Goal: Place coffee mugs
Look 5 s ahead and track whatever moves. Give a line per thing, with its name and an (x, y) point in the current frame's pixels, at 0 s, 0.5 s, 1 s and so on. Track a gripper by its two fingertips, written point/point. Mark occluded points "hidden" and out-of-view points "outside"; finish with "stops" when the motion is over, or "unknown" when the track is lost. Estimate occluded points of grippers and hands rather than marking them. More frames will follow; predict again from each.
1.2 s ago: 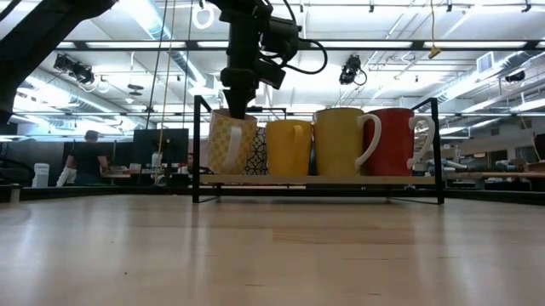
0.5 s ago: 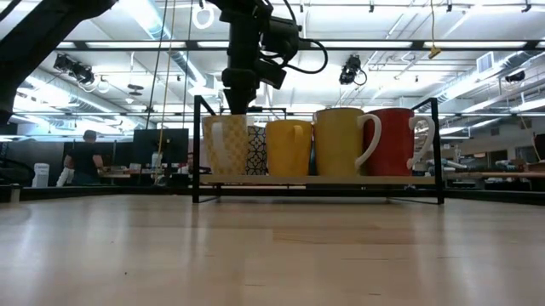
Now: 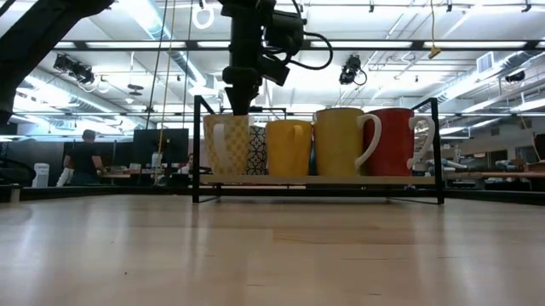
robot's left gripper: (242, 126)/(240, 127) (245, 123)/(243, 125) (259, 104)/(259, 106) (280, 40)/(282, 37) outside outside outside outside outside (205, 36)/(192, 20) (139, 35)/(116, 16)
robot's right gripper: outside outside outside outside (427, 1)/(420, 10) (443, 35)/(437, 44) (438, 47)/(432, 55) (436, 60)/(430, 67) stops

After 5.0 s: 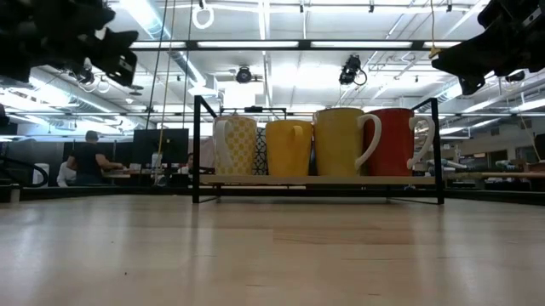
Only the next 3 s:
robot's left gripper: (139, 35)/(116, 16) (108, 7)/outside outside stops

